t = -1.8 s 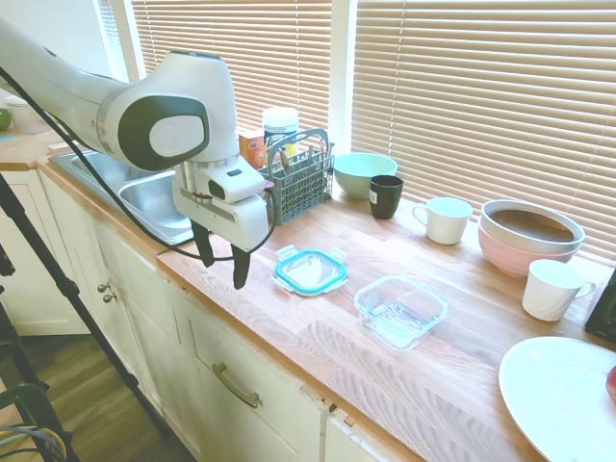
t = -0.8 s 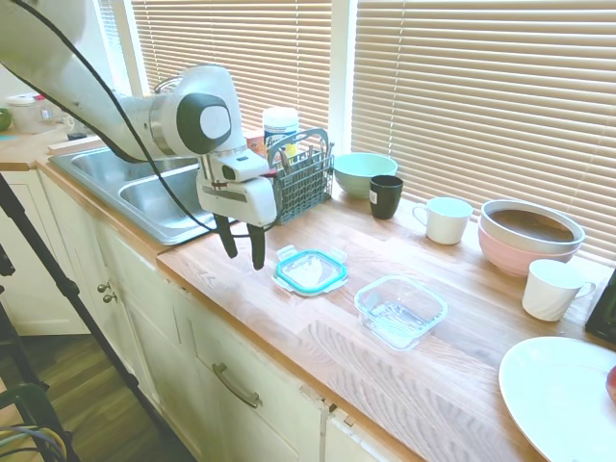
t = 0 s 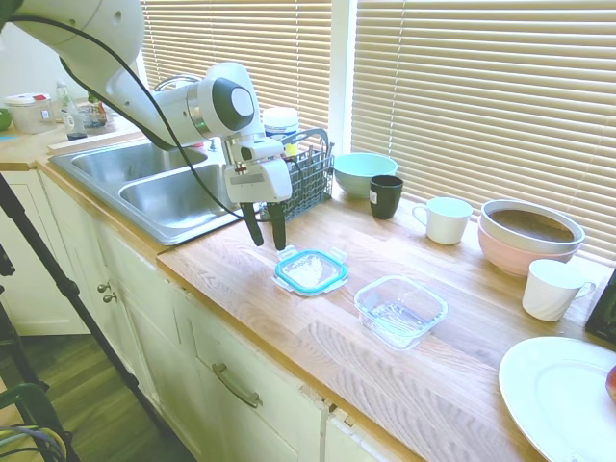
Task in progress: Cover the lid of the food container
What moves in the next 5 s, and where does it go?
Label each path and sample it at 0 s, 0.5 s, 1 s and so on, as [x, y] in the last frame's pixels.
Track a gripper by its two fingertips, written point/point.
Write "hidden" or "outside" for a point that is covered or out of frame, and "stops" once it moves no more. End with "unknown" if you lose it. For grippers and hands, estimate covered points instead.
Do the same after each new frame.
clear lid with teal rim: [311, 271] [311, 271] [311, 271] [311, 271] [312, 273] [314, 274] [316, 275] [308, 266] [299, 256] [290, 247] [280, 237]
gripper: [282, 245]/[263, 242] [292, 252]/[273, 250] [299, 252]/[280, 253] [302, 251]/[283, 252] [300, 253]/[286, 254] [295, 256]/[289, 256] [294, 255]/[294, 255] [291, 246]/[291, 246] [281, 226]/[281, 226] [275, 211]/[275, 211] [271, 205]/[271, 205]

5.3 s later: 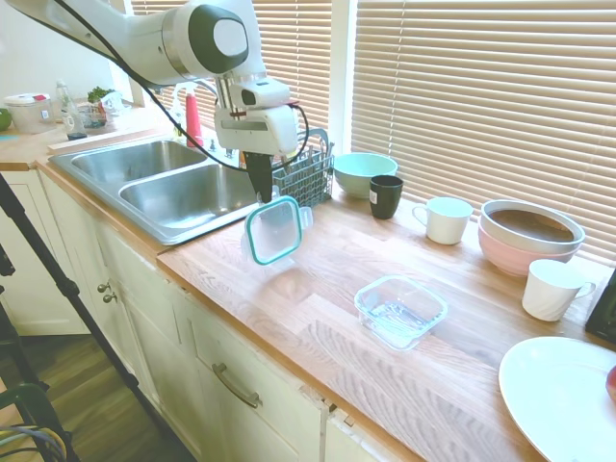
clear lid with teal rim: [273, 230] [280, 226] [288, 223] [300, 226] [313, 230] [315, 231] [331, 239] [354, 250] [360, 249] [360, 244] [365, 244]
gripper: [267, 197]/[267, 197] [270, 187]/[270, 187] [284, 188]/[284, 188] [303, 197]/[303, 197] [310, 191]/[310, 191] [309, 193]/[309, 193] [339, 200]/[339, 200] [356, 214]/[356, 214] [357, 208]/[357, 208] [358, 211]/[358, 211] [361, 212]/[361, 212]

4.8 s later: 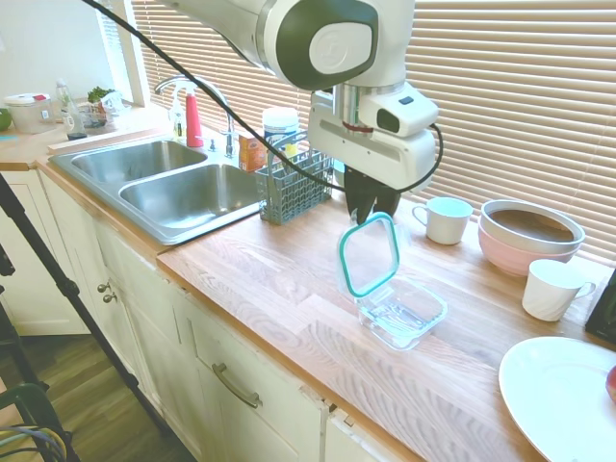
clear lid with teal rim: [369, 255] [360, 229] [353, 233] [359, 245] [367, 254] [373, 256] [376, 259] [384, 268] [393, 276] [406, 293] [406, 303]
clear glass food container: [400, 312] [400, 312] [400, 312] [400, 312] [400, 312] [400, 312] [401, 312] [406, 317] [410, 321] [415, 324] [410, 320]
gripper: [361, 218]/[361, 218] [356, 194]/[356, 194] [350, 201]/[350, 201] [355, 213]/[355, 213] [369, 224]/[369, 224] [376, 227]/[376, 227] [382, 230]/[382, 230] [392, 238]/[392, 238] [408, 253]/[408, 253] [446, 286]/[446, 286] [451, 314]/[451, 314]

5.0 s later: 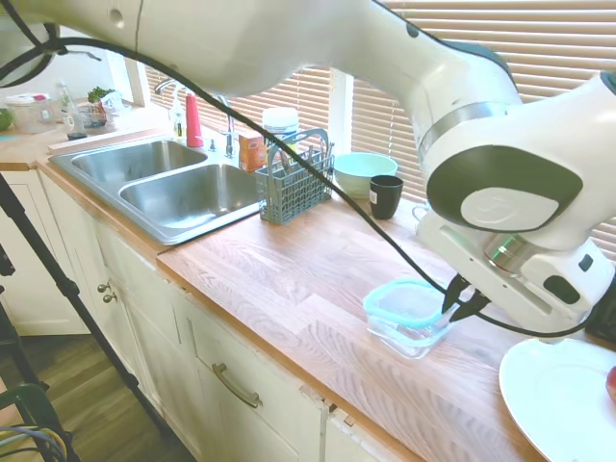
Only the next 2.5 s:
clear glass food container: [410, 320] [406, 317] [403, 309] stops
gripper: [451, 314]/[451, 314] [450, 317]/[450, 317] [445, 321]/[445, 321] [442, 317]/[442, 317] [445, 313]/[434, 302] [462, 312]/[435, 286]

